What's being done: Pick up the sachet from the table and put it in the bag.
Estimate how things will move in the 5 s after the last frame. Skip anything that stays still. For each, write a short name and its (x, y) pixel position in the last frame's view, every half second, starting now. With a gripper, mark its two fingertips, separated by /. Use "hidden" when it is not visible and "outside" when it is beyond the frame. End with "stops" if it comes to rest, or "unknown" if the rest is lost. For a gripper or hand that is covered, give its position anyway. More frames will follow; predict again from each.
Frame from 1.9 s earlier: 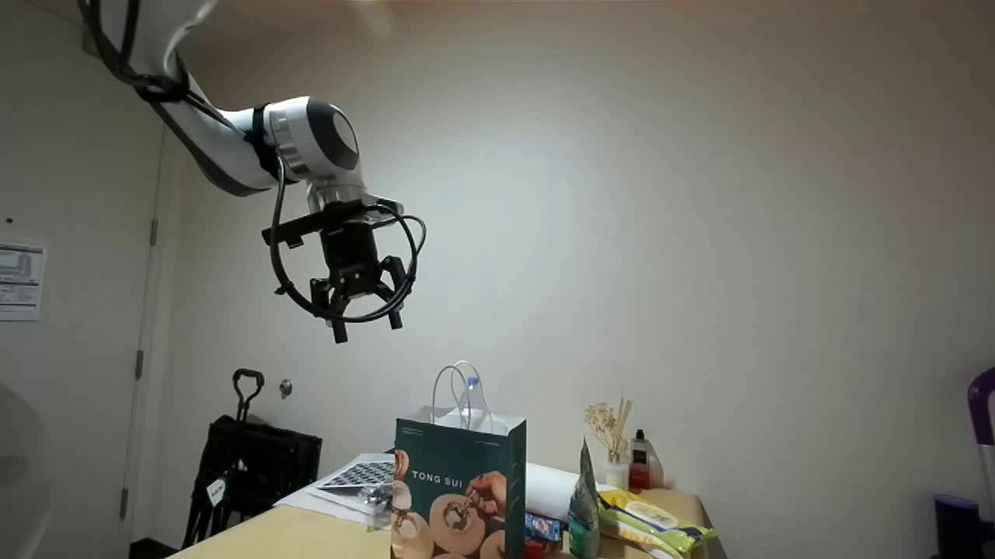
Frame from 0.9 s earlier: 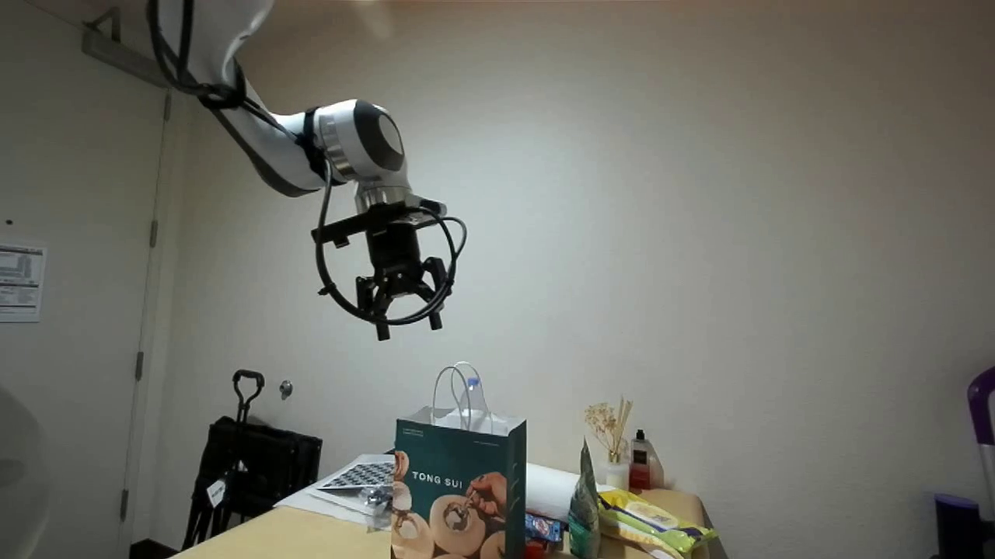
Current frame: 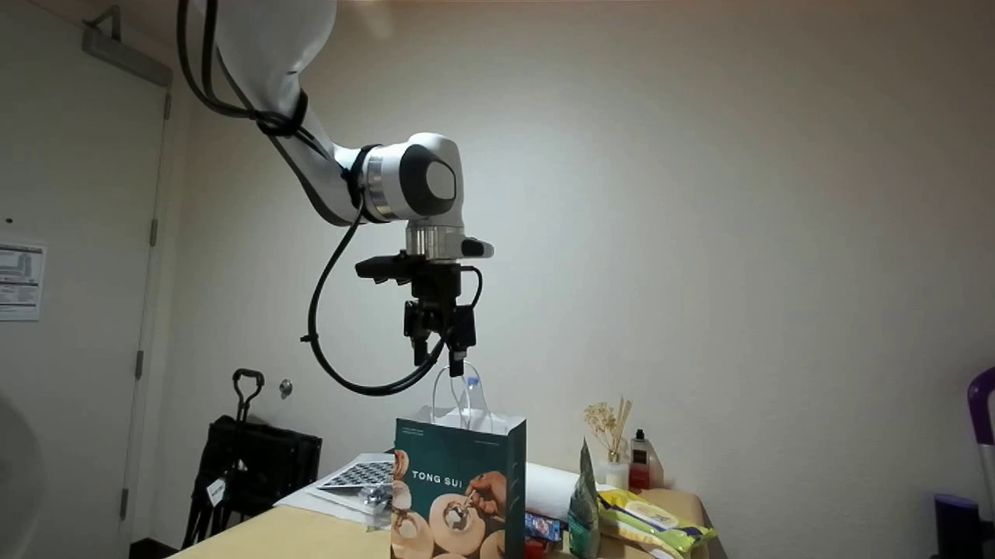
gripper: (455, 376)/(423, 367) (468, 405)/(434, 396) (485, 506)/(457, 472) (483, 510)/(458, 475) (466, 553)/(466, 514) outside/(460, 538) outside outside outside outside outside

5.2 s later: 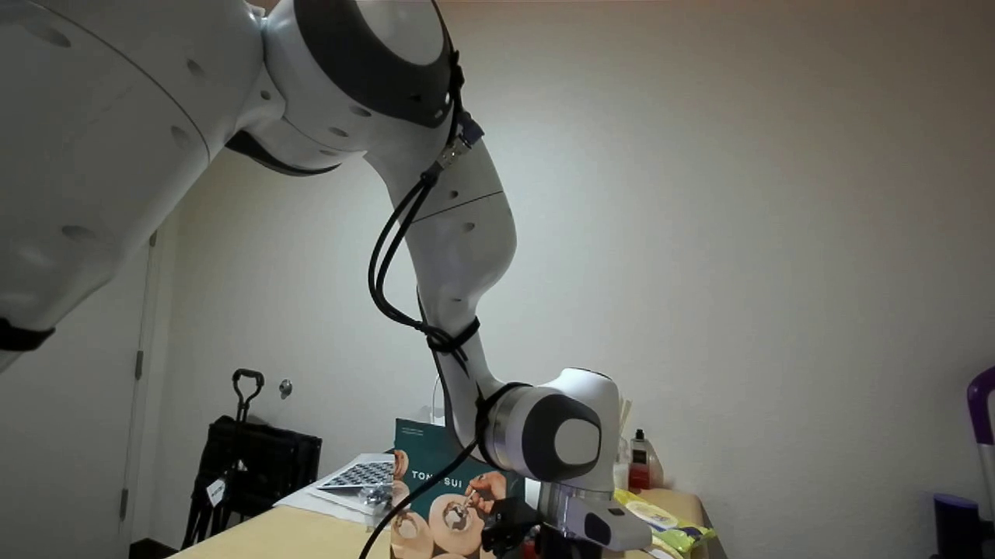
red snack sachet: hidden hidden hidden hidden hidden hidden hidden (482, 536) (466, 452) (465, 386) (472, 339)
gripper: outside outside outside outside outside outside outside outside (498, 447)/(498, 446) (493, 388)/(493, 387) (496, 351)/(496, 350)

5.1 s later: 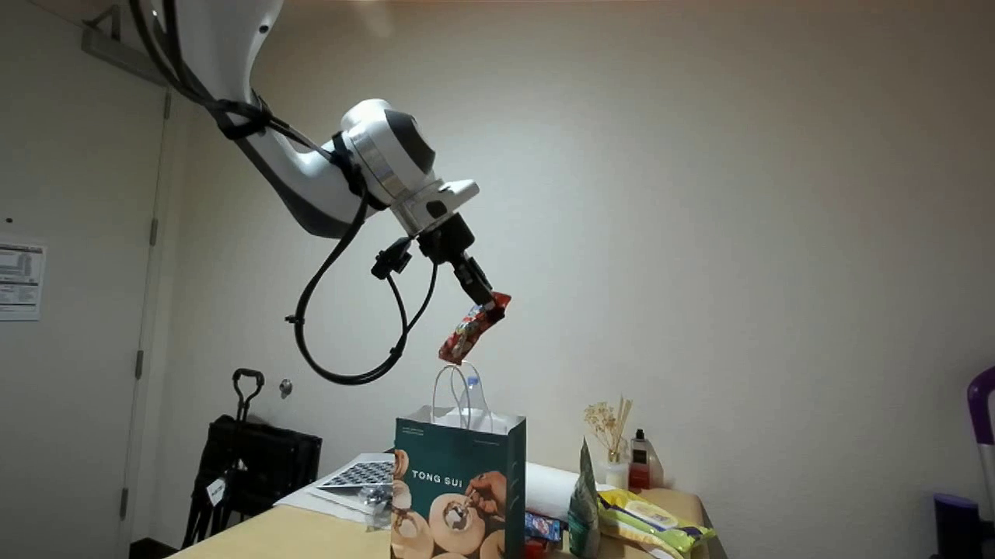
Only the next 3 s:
red snack sachet: (474, 326) (478, 336) (481, 345) (487, 344) (491, 343) hidden hidden
gripper: (500, 318)/(500, 317) (505, 278)/(504, 277) (505, 344)/(504, 343) (519, 336)/(519, 335) (509, 345)/(509, 344) (499, 355)/(497, 349) (500, 352)/(494, 335)

